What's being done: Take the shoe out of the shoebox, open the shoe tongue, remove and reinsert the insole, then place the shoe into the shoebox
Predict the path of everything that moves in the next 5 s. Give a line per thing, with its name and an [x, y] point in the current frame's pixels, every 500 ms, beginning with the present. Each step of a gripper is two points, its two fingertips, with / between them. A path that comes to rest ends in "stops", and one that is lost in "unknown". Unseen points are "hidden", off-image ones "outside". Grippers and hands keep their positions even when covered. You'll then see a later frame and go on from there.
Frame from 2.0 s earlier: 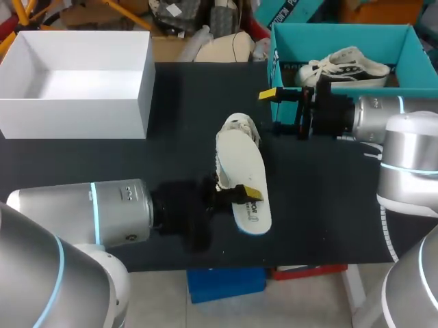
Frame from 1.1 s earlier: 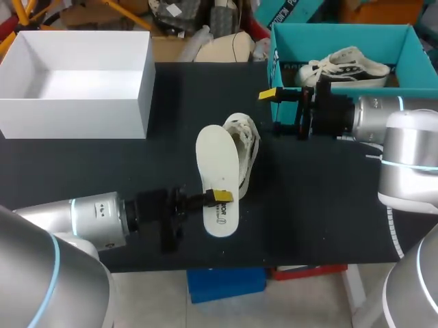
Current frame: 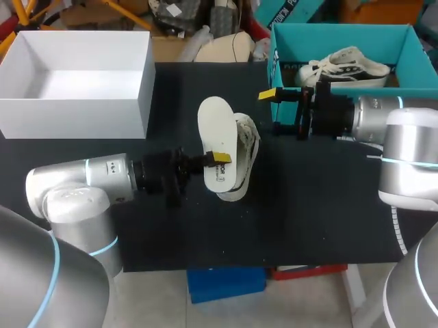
white insole with blue underside: [218, 143] [222, 136] stops
robot's left gripper: [229, 161]/[229, 163] [234, 149]/[234, 151] [234, 149]/[234, 151] [234, 149]/[234, 151] [234, 149]/[234, 151] [234, 149]/[234, 151] [234, 149]/[234, 151] [231, 148]/[231, 151] [216, 146]/[203, 162] [212, 139]/[188, 151] [228, 132]/[203, 152]
robot's right gripper: [258, 98]/[258, 123] [258, 98]/[258, 123] [253, 101]/[257, 126] [238, 111]/[243, 134] [224, 114]/[228, 129] [221, 118]/[223, 127] [223, 123]/[224, 125] stops

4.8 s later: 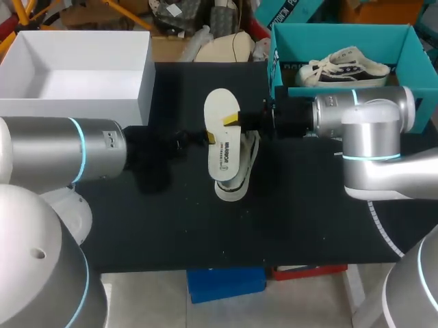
robot's left gripper: [214, 141]/[189, 154] [240, 120]/[212, 138] [236, 118]/[202, 135] [242, 121]/[203, 134] [243, 131]/[203, 140] [245, 132]/[204, 136] [245, 120]/[205, 123] [240, 93]/[202, 97] [236, 72]/[199, 76] [236, 66]/[200, 71] [239, 91]/[201, 96]

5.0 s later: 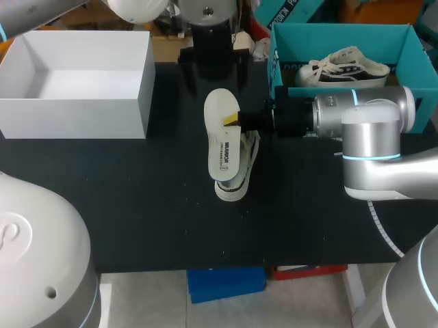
robot's left gripper: [239, 91]/[201, 96] [238, 127]/[198, 131] [233, 134]/[193, 141] [206, 131]/[174, 147] [200, 131]/[174, 151] [193, 135]/[177, 154] [189, 137]/[179, 158] [193, 140]/[191, 159] [218, 136]/[216, 154] [222, 139]/[221, 144] [225, 141]/[225, 143]

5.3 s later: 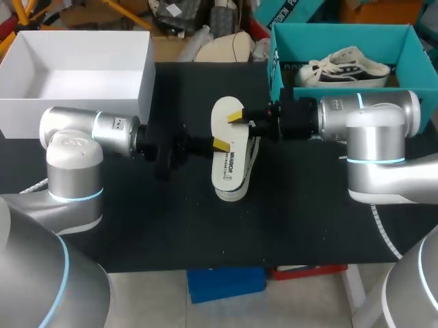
white insole with blue underside: [229, 143] [218, 165] [216, 164] [216, 171] [215, 179] [215, 186] [220, 176] [225, 171] [229, 165] [232, 160] [233, 160]
robot's left gripper: [229, 149]/[228, 150] [218, 169]/[217, 171] [215, 169]/[215, 170] [214, 181]/[214, 182] [219, 190]/[218, 191] [213, 188]/[212, 190] [218, 177]/[216, 178] [224, 172]/[222, 173] [229, 165]/[227, 166] [232, 162]/[231, 163] [237, 157]/[232, 161]
robot's right gripper: [227, 120]/[229, 129] [248, 128]/[258, 144] [257, 128]/[267, 144] [269, 144]/[284, 158] [292, 161]/[310, 173] [299, 161]/[317, 174] stops

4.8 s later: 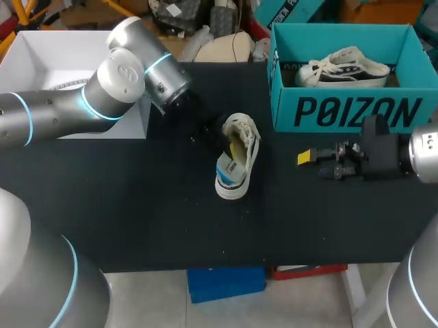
robot's left gripper: [235, 160]/[233, 161] [236, 159]/[225, 168] [228, 175]/[217, 183] [220, 180]/[218, 181] [225, 175]/[223, 177] [233, 164]/[231, 166] [234, 169]/[232, 170] [247, 165]/[231, 173] [235, 150]/[217, 155] [231, 169]/[231, 169] [230, 179]/[230, 179]

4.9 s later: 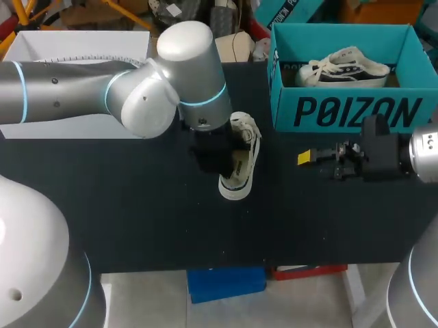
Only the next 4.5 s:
robot's left gripper: [230, 177]/[230, 177] [236, 182]/[236, 182] [244, 168]/[244, 168] [226, 125]/[226, 125] [223, 115]/[223, 115] [238, 119]/[238, 119] [241, 139]/[241, 139] [241, 132]/[240, 132] [225, 133]/[213, 134] [231, 144]/[219, 143]

